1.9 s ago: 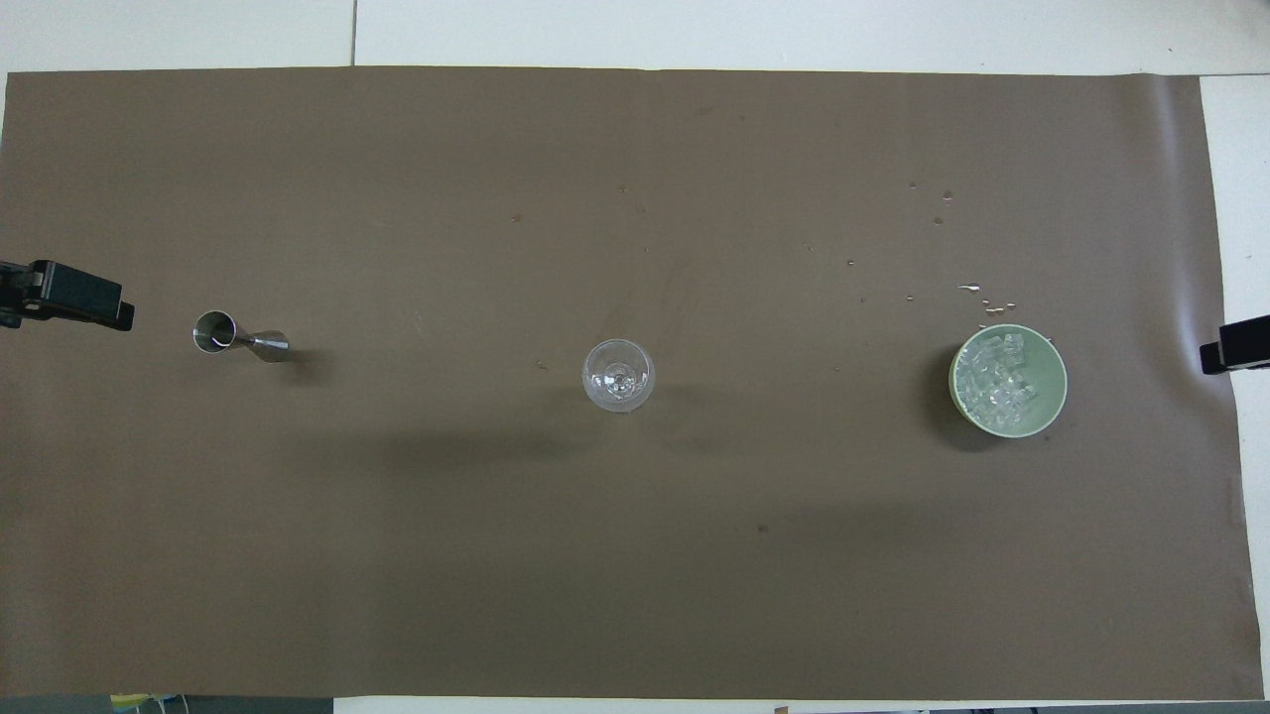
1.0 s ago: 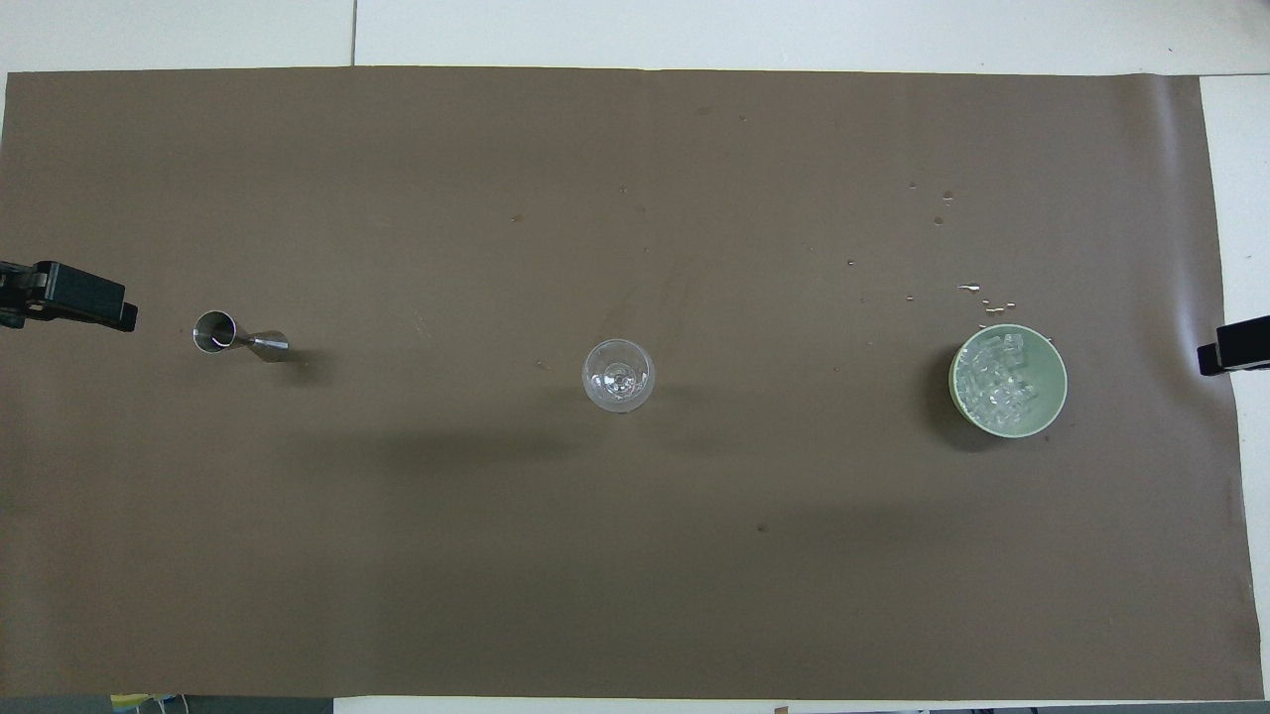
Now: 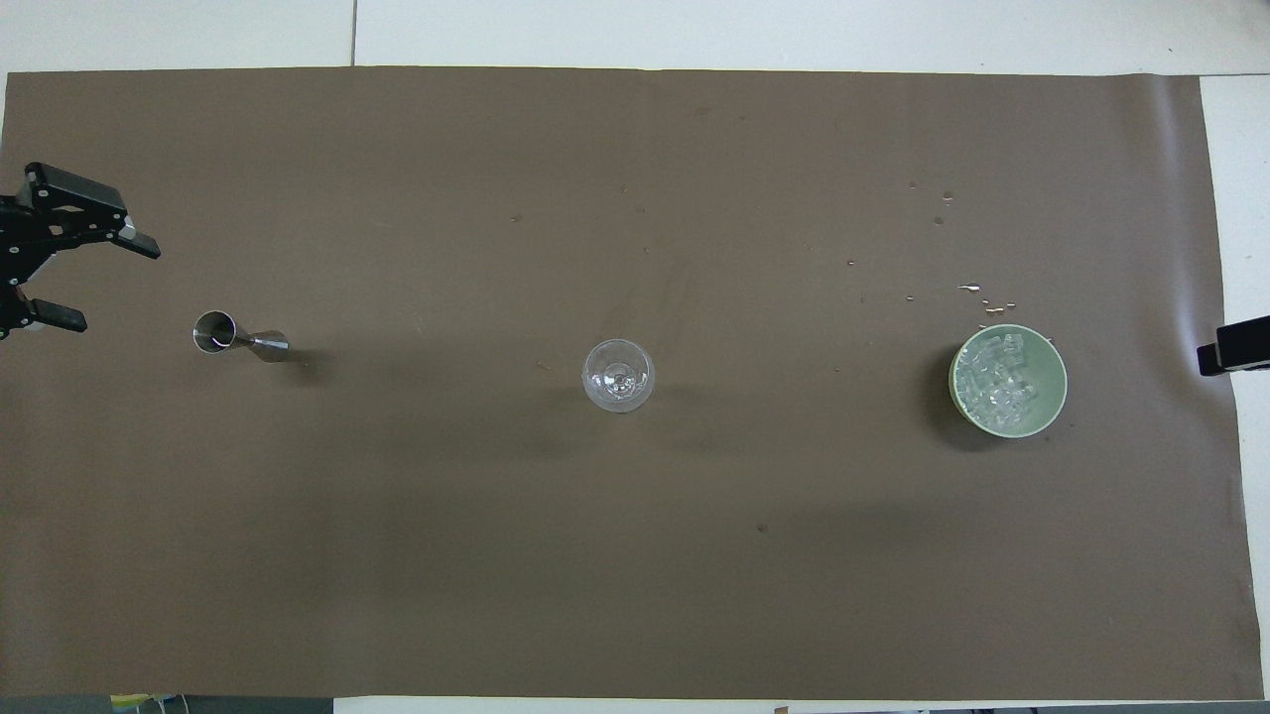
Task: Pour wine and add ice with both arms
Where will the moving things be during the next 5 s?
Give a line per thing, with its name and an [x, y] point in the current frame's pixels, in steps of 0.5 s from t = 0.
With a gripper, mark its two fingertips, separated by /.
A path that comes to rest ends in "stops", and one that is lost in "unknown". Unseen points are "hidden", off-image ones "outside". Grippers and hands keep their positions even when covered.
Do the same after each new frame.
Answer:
steel jigger: [238, 337] [238, 337] [238, 337] [238, 337] [238, 337] [238, 337] [238, 337] [238, 337] [238, 337] [237, 333] [233, 306]
robot's left gripper: [146, 248]/[80, 318] [135, 229]/[101, 310] [168, 241]/[153, 314] [190, 277]/[191, 347] [204, 287]/[208, 355] [223, 303]/[234, 368] [226, 292]/[238, 360] [240, 308]/[252, 375] [246, 313]/[257, 369] [255, 328]/[258, 344] [238, 295]/[242, 312]

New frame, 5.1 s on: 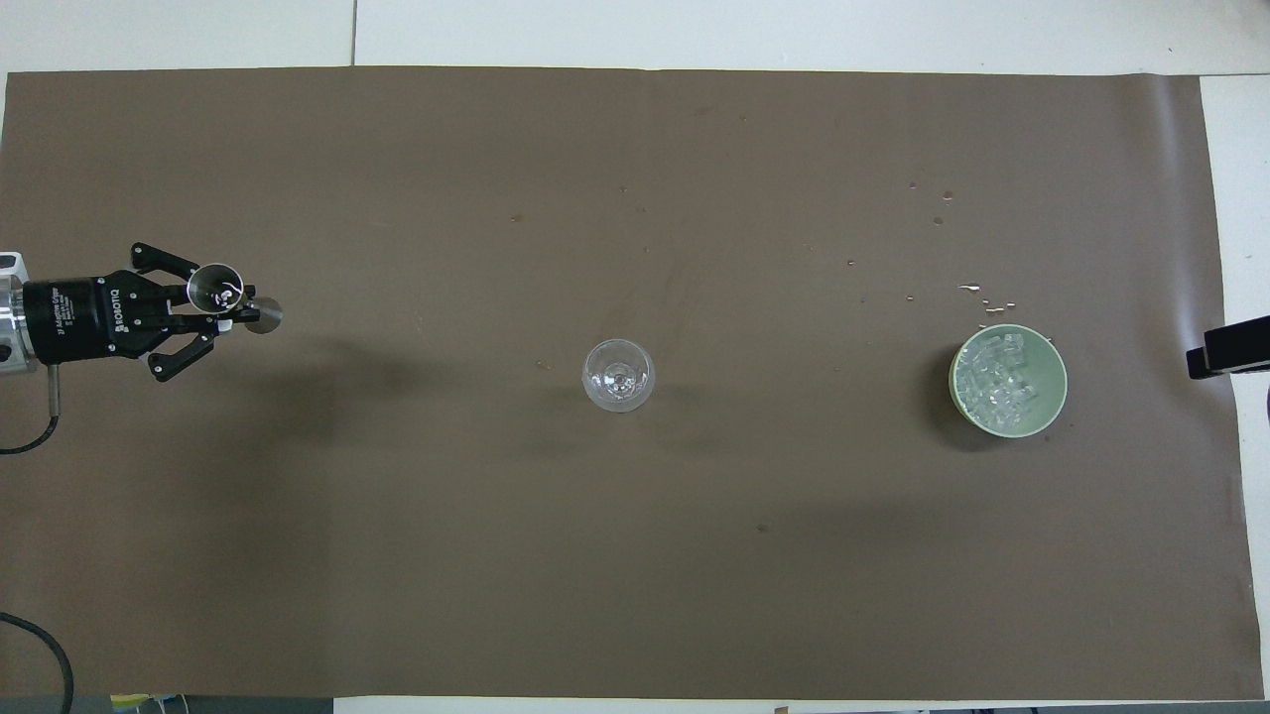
steel jigger: [232, 298] [371, 316] [498, 327] [554, 352] [575, 354] [573, 367] [574, 376] [577, 367] hidden [581, 354] [546, 302]
robot's left gripper: [252, 292]/[255, 310] [385, 310]/[385, 331] [494, 331]/[495, 351] [542, 356]/[543, 376] [539, 343]/[540, 363] [544, 355]/[543, 375] [539, 363]/[536, 383] [533, 345]/[529, 365] [531, 336]/[526, 356] [550, 338]/[547, 360] [516, 291]/[516, 313]
robot's right gripper: outside/[1193, 367] [1178, 378]/[1087, 388] [1112, 387]/[1037, 414] [1056, 376]/[1005, 400] [1040, 377]/[998, 397] [1031, 389]/[995, 407] [1026, 392]/[998, 405] stops

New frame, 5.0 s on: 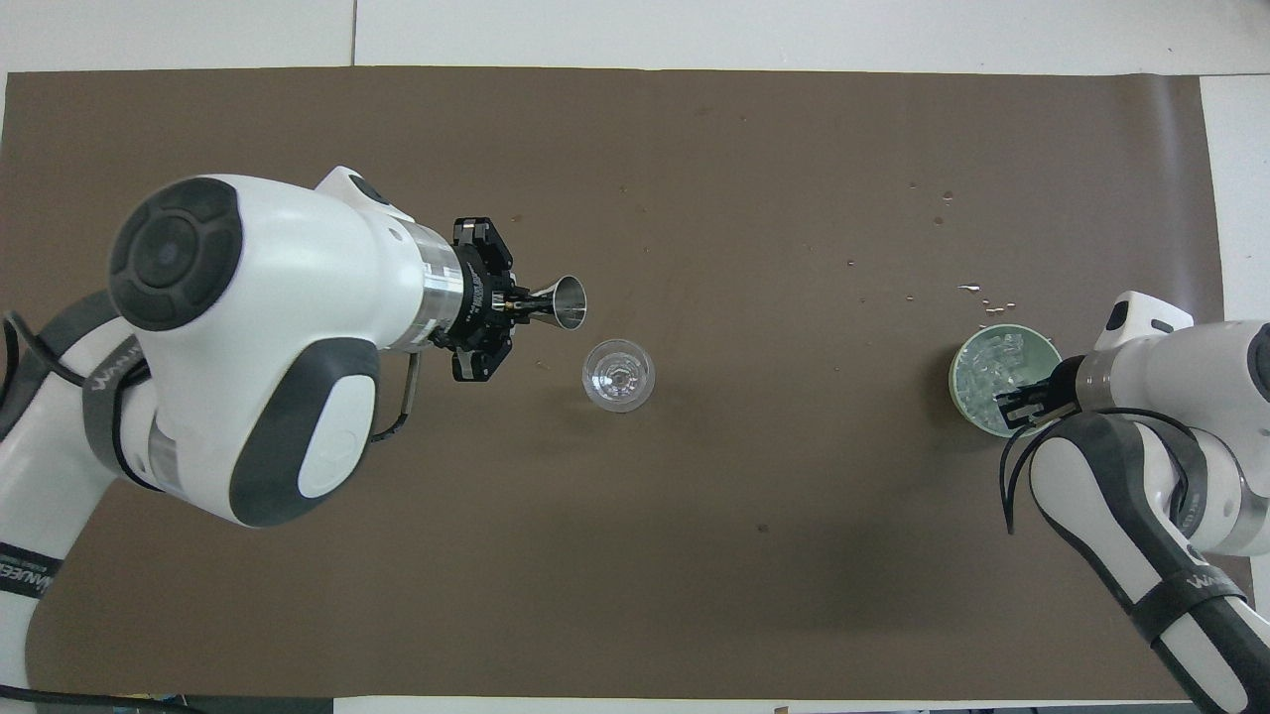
steel jigger: [552, 303] [428, 267] [277, 260] [218, 270] [226, 300] [230, 318] stops
clear ice cube: [1000, 405] [1034, 363] hidden hidden hidden hidden hidden [619, 377] stops
robot's left gripper: [519, 294]/[519, 315] [424, 262]/[426, 282] [285, 254]/[291, 272] [233, 262]/[241, 278] [240, 292]/[247, 306] [240, 310]/[249, 326] [203, 308]/[225, 375] [150, 285]/[146, 360] [125, 255]/[87, 321] [142, 259]/[64, 297] [139, 265]/[42, 278]
robot's right gripper: [1019, 395]/[1002, 402] [1058, 358]/[1041, 366] [947, 330]/[922, 334] [708, 364]/[682, 364] [634, 372]/[610, 372] [633, 377]/[610, 377] [644, 377]/[602, 377] [719, 342]/[622, 342] [971, 310]/[862, 303] [1193, 314]/[1069, 305] outside/[1239, 364]

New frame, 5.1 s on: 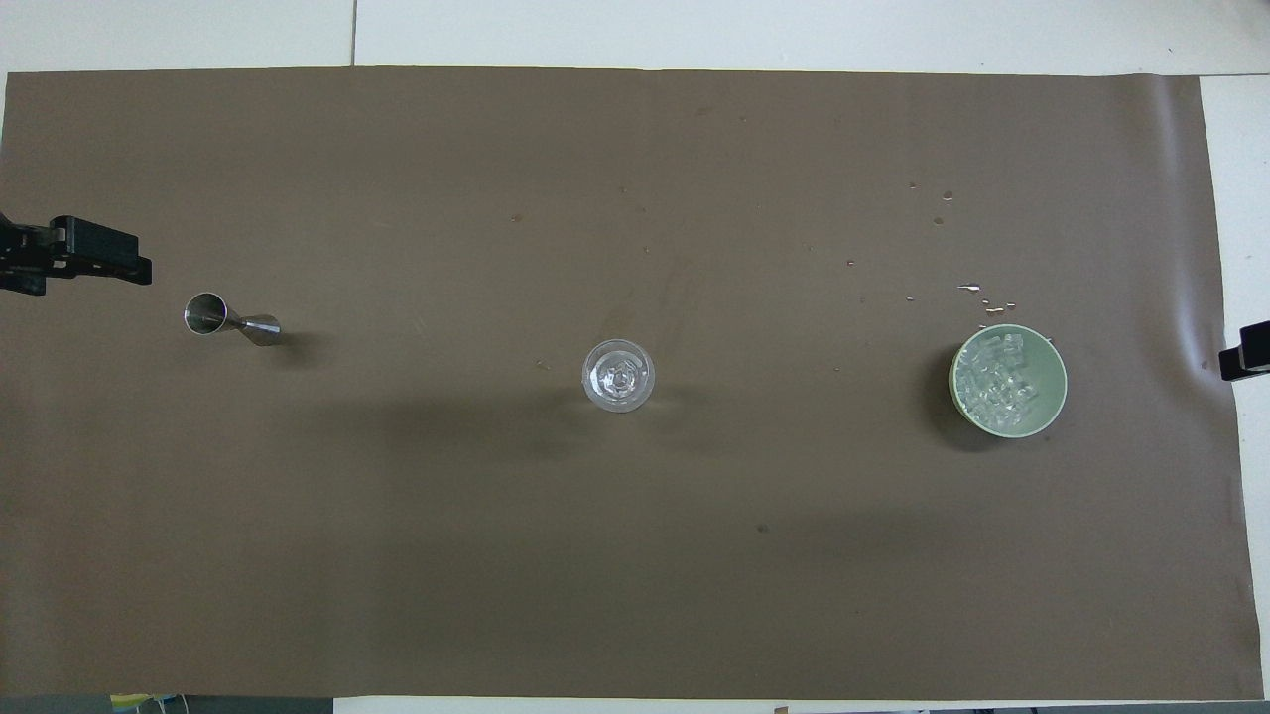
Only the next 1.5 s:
robot's left gripper: [140, 271]/[41, 282] [129, 302]/[25, 311] [127, 316]/[21, 320] [131, 316]/[25, 318]
robot's right gripper: outside/[1228, 368] outside/[1212, 370] outside/[1231, 383] outside/[1200, 387]

